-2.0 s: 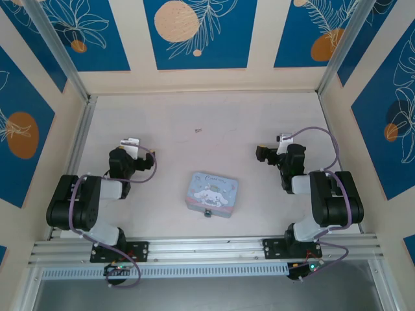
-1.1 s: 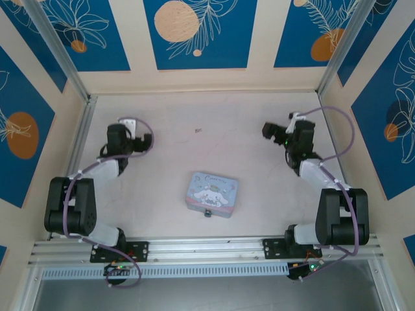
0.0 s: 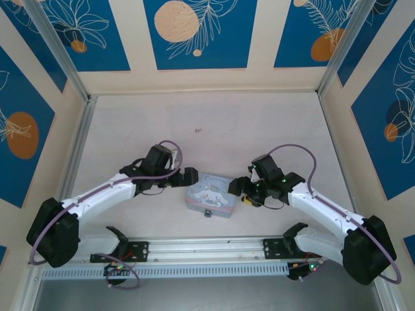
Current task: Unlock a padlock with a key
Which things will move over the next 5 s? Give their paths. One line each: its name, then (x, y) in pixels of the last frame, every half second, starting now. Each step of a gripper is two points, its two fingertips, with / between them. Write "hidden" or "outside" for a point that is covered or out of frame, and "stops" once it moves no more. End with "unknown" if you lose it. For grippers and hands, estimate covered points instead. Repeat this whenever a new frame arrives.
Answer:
blue cartoon tin box: (212, 194) (209, 192) (212, 178) (211, 165) (212, 164) (212, 164) (204, 165) (186, 167) (178, 167) stops
small metal padlock: (207, 214) (207, 211) (209, 196) (209, 183) (212, 182) (213, 182) (206, 183) (190, 185) (182, 185) stops
robot's left gripper: (177, 178)/(197, 176) (187, 180)/(205, 177) (194, 168)/(212, 163) (192, 157)/(211, 152) (186, 156)/(204, 150) (171, 131)/(192, 127) (165, 136)/(186, 133) (158, 129)/(179, 125) (158, 132)/(179, 127) (185, 121)/(204, 115) (201, 126)/(218, 119)
robot's right gripper: (233, 187)/(245, 195) (228, 184)/(236, 190) (230, 169)/(237, 175) (226, 151)/(235, 160) (227, 142)/(242, 157) (233, 140)/(246, 152) (223, 152)/(235, 160) (193, 147)/(207, 155) (206, 122)/(220, 129) (235, 132)/(246, 141) (245, 133)/(254, 144)

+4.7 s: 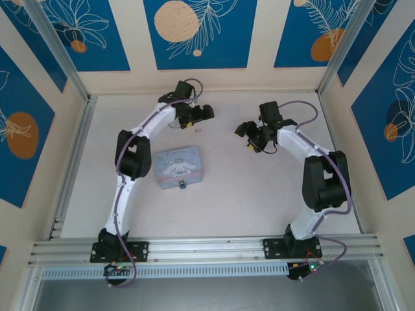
small keys on a ring: (198, 130) (198, 130) (198, 130) (206, 136) (219, 148) (233, 168) (233, 168) (233, 168) (233, 168) (230, 168) (226, 168)
robot's left gripper: (195, 123)/(213, 117) (200, 125)/(218, 118) (198, 122)/(216, 115) (201, 128)/(219, 120) (226, 146)/(245, 142) (227, 148)/(247, 143) (182, 144)/(202, 136) (145, 163)/(165, 153) (149, 164)/(168, 154) (152, 163)/(171, 153) (158, 164)/(175, 154)
robot's right gripper: (242, 133)/(252, 143) (246, 132)/(255, 143) (248, 135)/(257, 146) (249, 133)/(258, 144) (252, 133)/(261, 145) (268, 136)/(277, 149) (251, 154)/(263, 163) (237, 157)/(245, 160) (236, 163)/(243, 165) (236, 165)/(239, 166) (241, 170)/(241, 170)

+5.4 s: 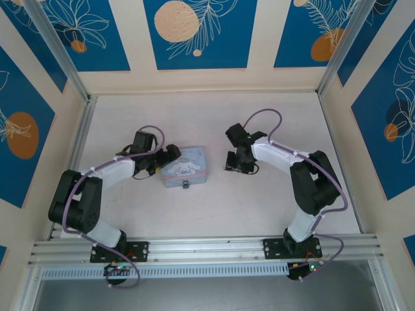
blue cartoon tin box: (184, 167) (184, 167) (184, 167) (189, 168) (194, 168) stops
small metal padlock: (186, 185) (186, 185) (186, 185) (192, 186) (196, 187) stops
small keys on a ring: (226, 168) (226, 168) (226, 168) (233, 177) (239, 184) (243, 183) (243, 183) (243, 183) (243, 185) stops
robot's left gripper: (162, 164)/(179, 154) (162, 164)/(179, 153) (162, 164)/(179, 153) (163, 164)/(180, 153) (174, 163)/(191, 154) (164, 157)/(183, 148) (161, 162)/(180, 153) (164, 165)/(183, 156) stops
robot's right gripper: (235, 165)/(243, 167) (233, 161)/(237, 162) (233, 161)/(234, 161) (239, 162)/(239, 162) (240, 177)/(248, 180) (235, 171)/(258, 176) (245, 183)/(258, 186) (244, 174)/(253, 177) (244, 176)/(253, 179) (248, 178)/(253, 180) (250, 180)/(250, 181)

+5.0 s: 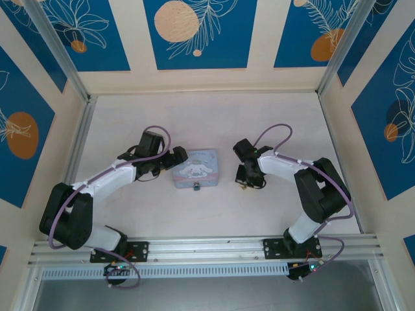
blue cartoon tin box: (195, 168) (195, 168) (196, 168) (198, 168) (198, 168) (198, 168) (198, 168) (196, 168) (184, 168) (175, 170) (167, 171)
small metal padlock: (196, 187) (196, 187) (198, 187) (200, 187) (198, 187) (200, 187) (199, 187) (197, 187) (187, 187) (179, 188) (171, 189)
small keys on a ring: (243, 187) (241, 186) (236, 176) (228, 161) (204, 145) (193, 142) (194, 146) (191, 148) stops
robot's left gripper: (166, 165)/(185, 156) (167, 163)/(185, 154) (168, 163)/(186, 154) (180, 158)/(194, 144) (192, 150)/(195, 133) (198, 146)/(197, 130) (196, 142)/(196, 136) (178, 145)/(185, 126) (170, 142)/(184, 126) (164, 143)/(178, 126) (160, 142)/(173, 124)
robot's right gripper: (250, 180)/(250, 181) (247, 179)/(248, 179) (247, 177)/(247, 177) (234, 151)/(234, 151) (210, 134)/(211, 134) (199, 131)/(199, 131) (200, 135)/(200, 135) (218, 141)/(231, 149) (198, 154)/(210, 162) (195, 132)/(208, 139) (198, 144)/(198, 144)

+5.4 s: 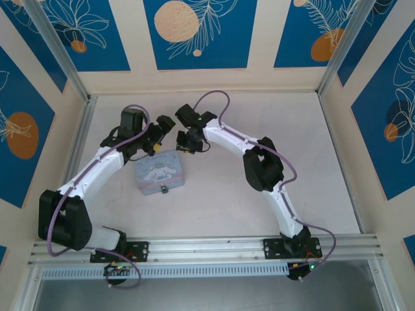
small keys on a ring: (191, 148) (191, 148) (191, 149) (192, 149) (199, 155) (224, 178) (230, 179) (228, 173) (229, 169) (229, 167) (227, 165)
robot's left gripper: (160, 141)/(173, 124) (161, 142)/(174, 125) (163, 141)/(175, 124) (163, 141)/(175, 124) (163, 142)/(175, 124) (173, 152)/(187, 136) (194, 162)/(207, 149) (212, 157)/(220, 150) (224, 162)/(228, 157) (227, 160)/(230, 157) (230, 157)/(230, 157)
robot's right gripper: (184, 145)/(188, 147) (192, 139)/(201, 141) (190, 141)/(199, 142) (193, 142)/(198, 142) (202, 147)/(202, 147) (228, 170)/(228, 170) (236, 169)/(236, 169) (236, 165)/(236, 165) (235, 161)/(235, 161) stops

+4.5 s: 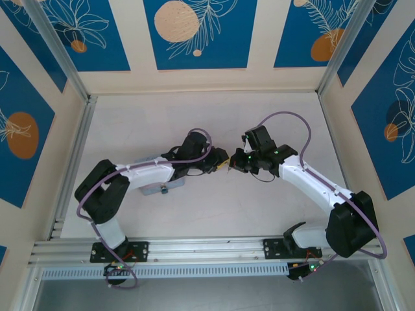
small keys on a ring: (229, 167) (227, 165) (226, 163) (222, 138) (220, 136) (220, 135) (219, 135) (219, 133) (219, 132) (220, 135) (222, 139)
robot's left gripper: (227, 160)/(230, 157) (230, 157)/(230, 157) (226, 150)/(226, 150) (220, 129)/(220, 129) (217, 124)/(217, 124) (216, 123)/(216, 123) (216, 123)/(216, 123) (216, 123)/(216, 123) (216, 123)/(216, 123) (216, 123)/(216, 123) (194, 132)/(203, 120)
robot's right gripper: (235, 160)/(236, 160) (235, 161)/(235, 161) (246, 136)/(258, 151) (236, 128)/(239, 136) (229, 123)/(231, 129) (223, 122)/(224, 126) (222, 123)/(222, 126) (222, 125)/(222, 127) (222, 126)/(222, 127) (223, 127)/(223, 127) (229, 135)/(229, 135)

